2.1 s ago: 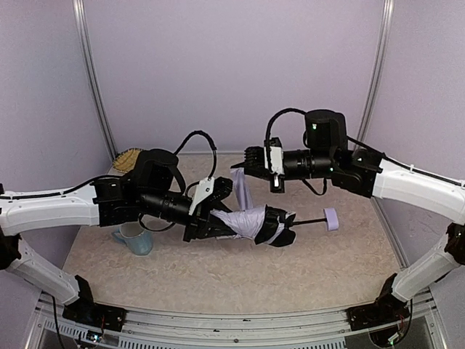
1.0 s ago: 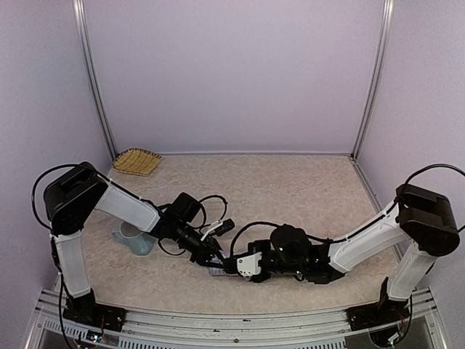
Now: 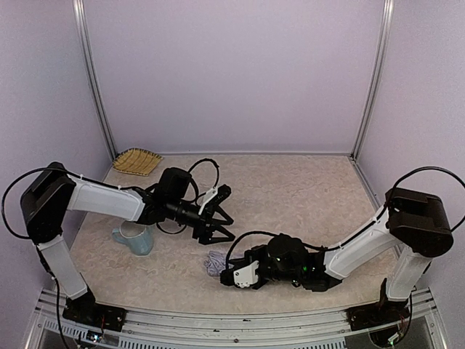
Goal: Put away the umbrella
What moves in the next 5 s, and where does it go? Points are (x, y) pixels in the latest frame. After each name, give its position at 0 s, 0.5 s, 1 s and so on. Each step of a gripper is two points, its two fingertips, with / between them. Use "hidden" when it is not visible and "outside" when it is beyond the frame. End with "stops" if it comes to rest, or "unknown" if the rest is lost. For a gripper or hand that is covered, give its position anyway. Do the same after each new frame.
lavender and black folding umbrella: (251, 265) (251, 266) (251, 267) (254, 268) (256, 270) (254, 270) (255, 270) (259, 269) (253, 244) (242, 209) (232, 174)
robot's left gripper: (232, 223)/(234, 239) (226, 248)/(229, 262) (226, 260)/(229, 270) (232, 265)/(234, 273) (232, 264)/(234, 273) (232, 264)/(235, 274) (233, 264)/(235, 274) (234, 264)/(237, 276) (238, 267)/(238, 275) (238, 260)/(240, 265) (213, 182)/(218, 188)
robot's right gripper: (230, 264)/(230, 264) (230, 265)/(230, 265) (231, 271)/(230, 265) (237, 291)/(233, 274) (244, 276)/(244, 249) (243, 267)/(246, 244) (243, 284)/(245, 258) (248, 278)/(250, 264) (251, 277)/(253, 261) (259, 246)/(270, 220) (251, 204)/(268, 200)

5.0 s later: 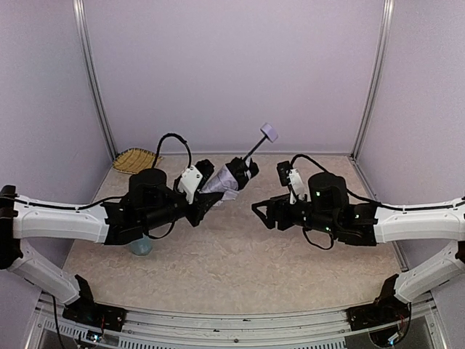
lavender and black folding umbrella: (232, 174) (228, 163) (224, 152) (220, 143) (220, 148) (222, 149) (223, 150) (219, 150) (222, 147) (230, 141) (222, 123)
robot's left gripper: (215, 189)/(221, 194) (197, 170)/(204, 177) (195, 163)/(202, 170) (199, 156)/(206, 163) (197, 159)/(204, 166) (197, 160)/(204, 168) (198, 161)/(205, 169) (198, 160)/(204, 168) (207, 164)/(208, 170) (219, 168)/(217, 175) (216, 150)/(214, 157)
robot's right gripper: (253, 206)/(271, 201) (217, 168)/(229, 167) (211, 169)/(220, 169) (213, 185)/(223, 184) (214, 187)/(220, 187) (221, 173)/(223, 178) (216, 177)/(217, 179) (220, 187)/(221, 187) (233, 178)/(233, 178) (232, 174)/(232, 174) (220, 153)/(220, 152)

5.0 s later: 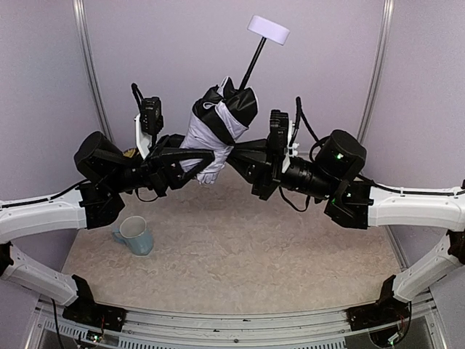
lavender and black folding umbrella: (222, 122) (222, 146) (206, 141) (226, 197) (236, 232) (236, 233) (236, 250) (234, 234) (234, 235) (234, 235) (230, 219)
robot's left gripper: (216, 148)/(213, 156) (207, 168)/(205, 175) (193, 161)/(195, 164) (209, 226)/(211, 228) (220, 243)/(220, 246) (221, 239)/(220, 244) (180, 168)/(177, 213) (202, 216)/(200, 273) (211, 211)/(214, 257) (211, 232)/(212, 247) (211, 211)/(214, 223)
robot's right gripper: (219, 151)/(220, 148) (228, 155)/(235, 145) (260, 206)/(275, 182) (242, 249)/(237, 209) (247, 234)/(238, 203) (244, 230)/(241, 217) (248, 254)/(244, 240) (248, 247)/(245, 231) (241, 246)/(237, 230) (238, 249)/(234, 234) (240, 228)/(240, 195)

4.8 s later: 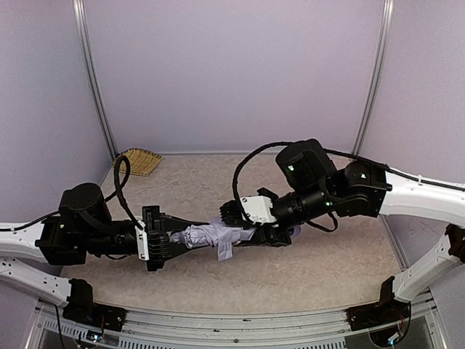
lavender and black folding umbrella: (233, 233) (223, 194) (216, 171) (215, 174) (219, 179) (218, 179) (212, 184) (205, 184) (199, 177) (203, 191) (213, 221)
robot's left gripper: (208, 227)/(209, 239) (209, 167)/(215, 176) (203, 166)/(209, 173) (204, 167)/(211, 174) (210, 183)/(214, 193) (198, 169)/(203, 175) (194, 176)/(198, 181) (188, 179)/(192, 182) (177, 165)/(182, 168) (180, 178)/(183, 183) (201, 214)/(201, 224)
robot's right gripper: (236, 243)/(232, 222) (253, 198)/(264, 159) (219, 191)/(229, 161) (223, 170)/(225, 164) (240, 149)/(241, 149) (236, 160)/(236, 160) (217, 181)/(218, 181) (205, 186)/(205, 186) (197, 203)/(201, 194) (225, 227)/(228, 196) (214, 230)/(212, 185)

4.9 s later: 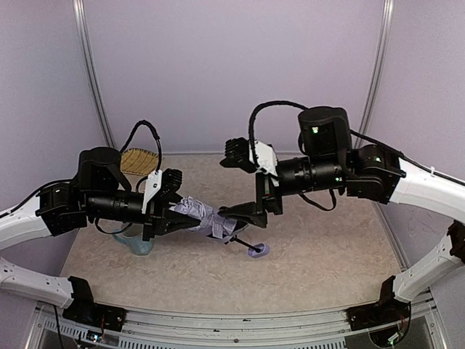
lavender and black folding umbrella: (213, 221) (215, 222) (217, 223) (229, 219) (249, 180) (260, 225) (251, 202) (244, 193) (236, 194) (234, 215) (237, 239)
robot's left gripper: (197, 209)/(198, 219) (204, 220)/(203, 230) (209, 220)/(209, 231) (199, 182)/(207, 226) (163, 137)/(185, 165) (170, 140)/(189, 165) (169, 141)/(188, 167) (174, 154)/(187, 184) (192, 171)/(198, 212) (180, 160)/(194, 185) (176, 161)/(190, 183)
robot's right gripper: (220, 213)/(223, 164) (216, 246)/(209, 210) (206, 239)/(204, 226) (216, 224)/(217, 213) (230, 122)/(239, 113) (251, 231)/(258, 225) (243, 214)/(250, 207) (235, 192)/(237, 181) (225, 198)/(227, 188) (224, 216)/(229, 216) (229, 237)/(235, 240)

